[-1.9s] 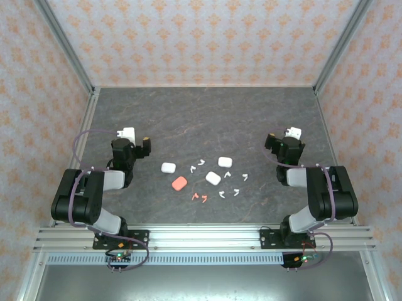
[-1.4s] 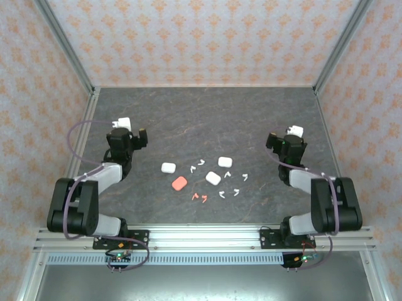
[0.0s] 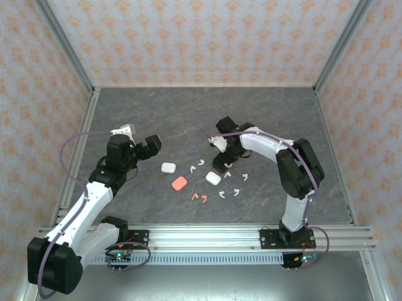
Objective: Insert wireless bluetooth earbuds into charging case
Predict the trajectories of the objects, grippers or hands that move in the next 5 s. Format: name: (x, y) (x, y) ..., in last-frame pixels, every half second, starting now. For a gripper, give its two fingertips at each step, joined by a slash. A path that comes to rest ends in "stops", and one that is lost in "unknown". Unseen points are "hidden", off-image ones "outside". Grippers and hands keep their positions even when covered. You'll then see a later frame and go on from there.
white charging case: (225, 162) (225, 162) (225, 162) hidden (218, 140) (210, 140) (212, 140) (212, 140) (213, 140) (211, 139) (206, 137)
robot's left gripper: (138, 143)/(157, 137) (138, 143)/(157, 137) (138, 144)/(157, 138) (138, 145)/(158, 139) (149, 129)/(166, 130) (186, 130)/(195, 132) (203, 135)/(210, 136) (209, 139)/(214, 140) (212, 140)/(215, 141) (210, 139)/(212, 140) (204, 140)/(206, 142)
robot's right gripper: (219, 170)/(228, 155) (219, 170)/(226, 157) (221, 171)/(227, 160) (223, 169)/(226, 162) (219, 146)/(223, 138) (213, 145)/(215, 136) (213, 145)/(215, 135) (212, 145)/(214, 136) (212, 145)/(215, 135) (215, 151)/(221, 132) (221, 149)/(227, 132)

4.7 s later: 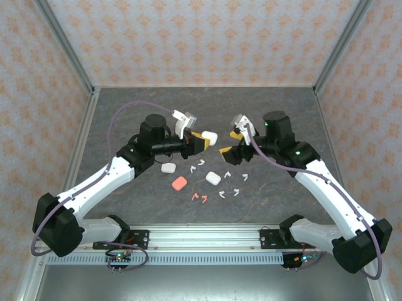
white charging case: (209, 138) (206, 137) (207, 138) (206, 139) (204, 144) (202, 149) (202, 150) (202, 150) (202, 150) (202, 150) (204, 148)
white earbud: (227, 174) (227, 174) (227, 174) (227, 174) (227, 174) (227, 174) (227, 174) (227, 174) (227, 175) (226, 175) (228, 152)
robot's left gripper: (208, 139)/(210, 141) (205, 138)/(206, 141) (205, 139)/(207, 142) (206, 141)/(207, 144) (205, 144)/(207, 147) (201, 152)/(202, 156) (201, 153)/(202, 157) (201, 154)/(202, 157) (201, 154)/(202, 157) (201, 154)/(202, 157) (203, 151)/(204, 154)
robot's right gripper: (221, 152)/(228, 134) (218, 146)/(224, 131) (214, 140)/(220, 125) (213, 133)/(220, 120) (217, 131)/(224, 118) (229, 148)/(237, 143) (227, 170)/(234, 168) (225, 172)/(231, 171) (223, 173)/(228, 171) (223, 172)/(226, 171) (227, 148)/(230, 147)

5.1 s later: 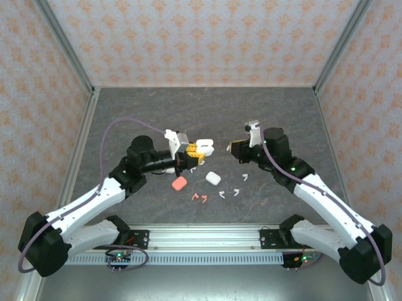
white earbud: (229, 148) (209, 149) (207, 149) hidden hidden (207, 150) (204, 150) stops
robot's left gripper: (204, 150)/(205, 154) (210, 155)/(211, 159) (210, 155)/(211, 158) (210, 155)/(211, 158) (211, 155)/(212, 159) (210, 154)/(211, 158) (205, 152)/(206, 155) stops
robot's right gripper: (229, 144)/(231, 143) (212, 142)/(214, 139) (207, 146)/(209, 142) (207, 150)/(209, 146) (204, 154)/(208, 148) (213, 143)/(221, 132) (240, 138)/(251, 135) (243, 168)/(251, 168) (241, 171)/(248, 171) (240, 174)/(247, 175) (242, 174)/(245, 174)

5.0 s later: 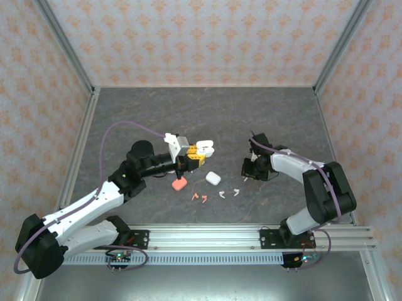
white charging case: (205, 149) (207, 148) (209, 148) (210, 149) (210, 149) (210, 149) (210, 149) (210, 148) (209, 148) (211, 144) (212, 140)
white earbud: (246, 177) hidden hidden (214, 148) (214, 148) (214, 149) (214, 149) hidden hidden hidden hidden
robot's left gripper: (204, 152)/(205, 155) (205, 151)/(206, 155) (209, 151)/(210, 154) (210, 152)/(211, 155) (210, 152)/(211, 155) (211, 152)/(212, 155) (210, 152)/(211, 155) (210, 151)/(211, 155) (210, 151)/(211, 155) (210, 152)/(211, 155) (214, 144)/(215, 147)
robot's right gripper: (242, 174)/(245, 174) (240, 157)/(243, 156) (227, 140)/(229, 138) (214, 144)/(216, 141) (214, 146)/(216, 143) (215, 151)/(217, 146) (214, 152)/(221, 140) (213, 148)/(223, 134) (210, 150)/(215, 139) (214, 151)/(218, 140) (227, 139)/(243, 128)

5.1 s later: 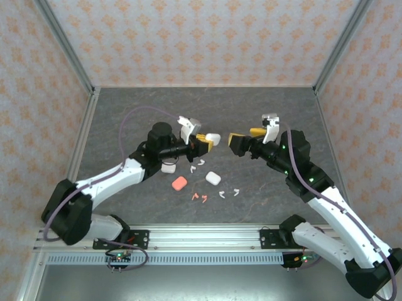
white charging case: (212, 139) (208, 132) (205, 127) stops
white charging case: (213, 178) (213, 178) (213, 178) (213, 178) (213, 178) (213, 178) (213, 178) hidden hidden (212, 142) (212, 143)
robot's left gripper: (212, 140)/(213, 142) (207, 124)/(209, 124) (206, 128)/(208, 128) (201, 128)/(207, 128) (185, 120)/(193, 120) (151, 133)/(167, 135) (137, 142)/(157, 143) (138, 143)/(158, 144) (144, 143)/(164, 146) (164, 125)/(177, 135) (187, 131)/(193, 139)
robot's right gripper: (229, 138)/(248, 128) (232, 143)/(252, 136) (232, 144)/(253, 138) (234, 145)/(254, 140) (230, 148)/(250, 143) (208, 171)/(225, 162) (205, 185)/(218, 173) (208, 187)/(216, 177) (209, 184)/(214, 177) (209, 155)/(214, 147) (212, 148)/(216, 139)

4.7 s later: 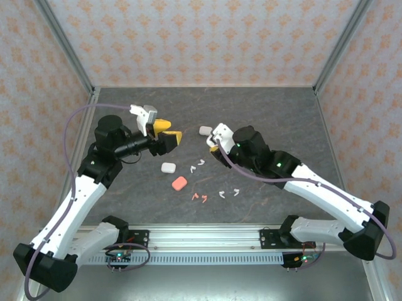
white charging case: (212, 142) (211, 144) (211, 146) (210, 146) (210, 147) (203, 148) (204, 147) (205, 146) (202, 147) (198, 148) (196, 149)
robot's left gripper: (171, 124)/(181, 134) (199, 136)/(204, 144) (207, 143)/(211, 147) (210, 145)/(211, 148) (209, 146)/(210, 148) (202, 148)/(203, 151) (202, 147)/(203, 151) (202, 147)/(203, 151) (202, 149)/(203, 153) (196, 151)/(197, 154) (195, 151)/(196, 155)
robot's right gripper: (212, 148)/(217, 139) (211, 149)/(215, 139) (210, 150)/(213, 141) (209, 151)/(212, 142) (209, 155)/(216, 137) (215, 159)/(222, 138) (210, 154)/(216, 137) (211, 144)/(217, 130) (214, 140)/(222, 127) (226, 160)/(236, 155) (217, 189)/(225, 185)

